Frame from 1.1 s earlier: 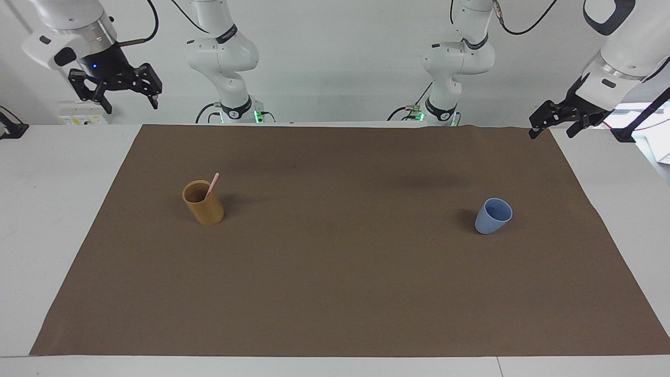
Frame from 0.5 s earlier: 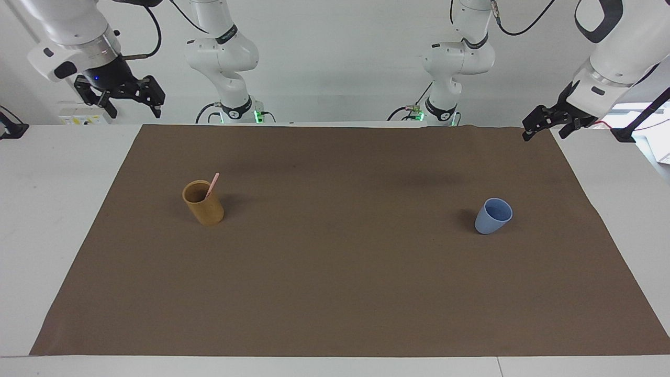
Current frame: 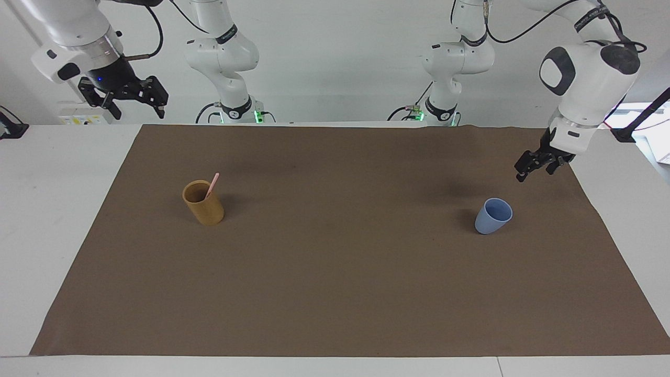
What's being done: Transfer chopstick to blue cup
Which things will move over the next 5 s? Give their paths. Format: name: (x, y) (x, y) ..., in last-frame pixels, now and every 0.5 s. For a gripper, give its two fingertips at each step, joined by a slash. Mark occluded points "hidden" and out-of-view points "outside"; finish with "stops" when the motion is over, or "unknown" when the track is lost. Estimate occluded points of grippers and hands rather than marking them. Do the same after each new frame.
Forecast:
pink chopstick: (209, 191) (209, 191) (209, 191) (209, 191) (209, 191) (209, 191) (208, 189) (208, 173) (261, 118) (348, 148) (374, 178)
blue cup: (493, 216) (493, 216) (490, 218) (448, 216) (384, 202) (367, 200) stops
tan wooden cup: (203, 202) (203, 202) (203, 202) (203, 202) (203, 202) (203, 202) (204, 200) (210, 191) stops
robot's left gripper: (522, 180)/(549, 173) (507, 211)/(525, 202) (509, 210)/(510, 210) (468, 211)/(469, 210) (379, 188)/(381, 188) (377, 197)/(382, 195) (388, 184)/(414, 173) (508, 150)/(539, 142) (517, 148)/(549, 141) stops
robot's right gripper: (122, 117)/(162, 116) (143, 157)/(177, 138) (166, 177)/(186, 150) (205, 195)/(222, 169) (209, 197)/(224, 171) (211, 194)/(221, 175) (217, 188)/(219, 183) (207, 168)/(208, 166) (266, 115)/(268, 112) (380, 146)/(382, 143) (387, 181)/(389, 179)

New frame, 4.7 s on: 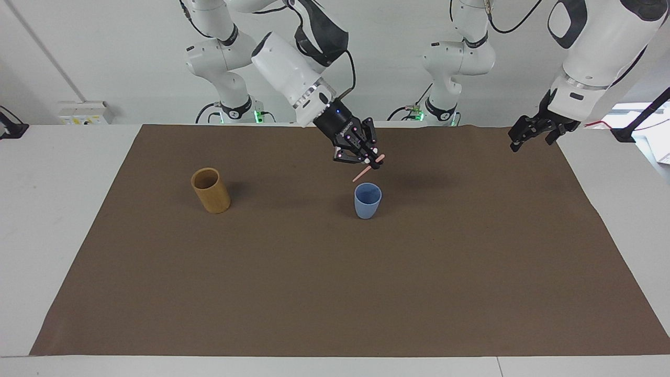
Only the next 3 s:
pink chopstick: (368, 169) (379, 184) (376, 193) (374, 201) stops
robot's right gripper: (378, 171)/(380, 168) (389, 186)/(391, 184) (383, 192)/(394, 178) (340, 210)/(361, 181) (247, 217)/(273, 190) (165, 158)/(203, 146) (118, 132)/(157, 133)

